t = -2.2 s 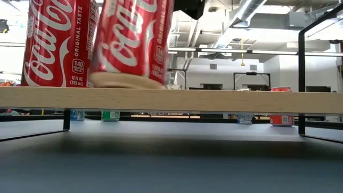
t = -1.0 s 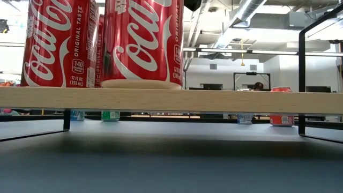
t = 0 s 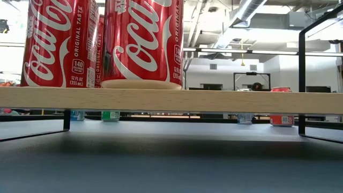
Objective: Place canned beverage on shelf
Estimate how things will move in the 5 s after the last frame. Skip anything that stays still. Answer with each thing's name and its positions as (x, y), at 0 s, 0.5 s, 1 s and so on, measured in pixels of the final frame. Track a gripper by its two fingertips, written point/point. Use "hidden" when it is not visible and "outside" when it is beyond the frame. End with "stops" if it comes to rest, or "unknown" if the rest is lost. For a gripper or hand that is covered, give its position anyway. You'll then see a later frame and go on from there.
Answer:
red Coca-Cola can: (143, 25) (143, 25) (140, 24) (113, 23) (85, 21) (58, 19) stops

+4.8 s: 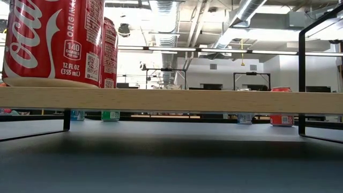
red Coca-Cola can: (56, 18) (56, 18) (56, 18) (56, 18) (56, 18) (56, 18) (56, 18) (51, 17) (46, 17) (26, 15) (11, 14)
left gripper: outside (19, 28)/(26, 23) (27, 33)/(34, 28) (29, 35)/(36, 30) (35, 43)/(42, 38) (41, 47)/(48, 42) (42, 47)/(49, 42) outside outside outside outside

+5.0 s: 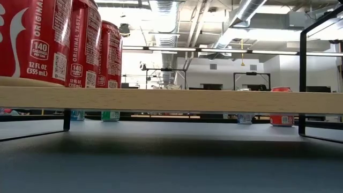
red Coca-Cola can: (11, 14) (14, 15) (26, 15) stops
red Coca-Cola can: (65, 39) (67, 39) (74, 39) stops
wooden shelf with black metal frame: (180, 100) (181, 100) (186, 100) stops
right gripper: outside outside (105, 6)/(111, 9) (130, 22)/(136, 25) (129, 36)/(135, 39) (126, 37)/(132, 41) (142, 18)/(148, 21) outside outside outside (209, 7)/(212, 9)

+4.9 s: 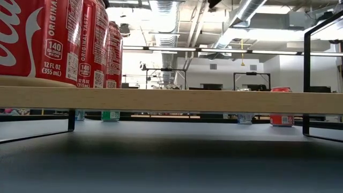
left gripper: (67, 54)/(96, 54) (83, 74)/(114, 74) (85, 65)/(117, 65) (89, 68)/(125, 68) (87, 65)/(119, 65) (86, 67)/(117, 67) (92, 77)/(124, 77) (92, 83)/(123, 83) (90, 81)/(119, 82) (90, 82)/(119, 83) (92, 84)/(121, 85)
right gripper: (209, 6)/(212, 8) (210, 10)/(213, 11) (209, 10)/(212, 12) (207, 9)/(211, 11) (206, 8)/(209, 10) (206, 11)/(210, 13) (209, 16)/(212, 18) stops

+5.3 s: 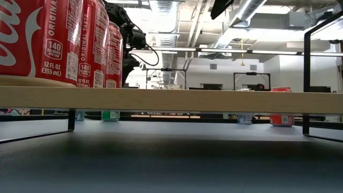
left gripper: (93, 85)/(122, 86) (92, 86)/(120, 87) (91, 86)/(118, 87) (92, 87)/(119, 88) (93, 89)/(119, 90) (95, 88)/(119, 89) (99, 89)/(121, 90) (102, 90)/(121, 91) (102, 91)/(121, 92) stops

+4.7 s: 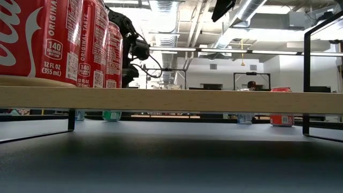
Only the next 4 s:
green Sprite can: (113, 104) (113, 104) (112, 104) (127, 88) (146, 66) (172, 54) (174, 35) (169, 35) (164, 41)
left gripper: (104, 93)/(122, 94) (104, 92)/(122, 93) (105, 91)/(123, 92) (116, 77)/(137, 78) (132, 56)/(156, 55) (154, 45)/(183, 36) (154, 25)/(185, 16) (149, 23)/(183, 17) (143, 25)/(182, 23)
right gripper: (212, 20)/(215, 22) (212, 20)/(215, 22) (211, 20)/(214, 22) (213, 21)/(216, 23) (219, 27)/(223, 28) (229, 36)/(233, 37) (228, 37)/(234, 39) (226, 37)/(232, 38) (224, 36)/(230, 38)

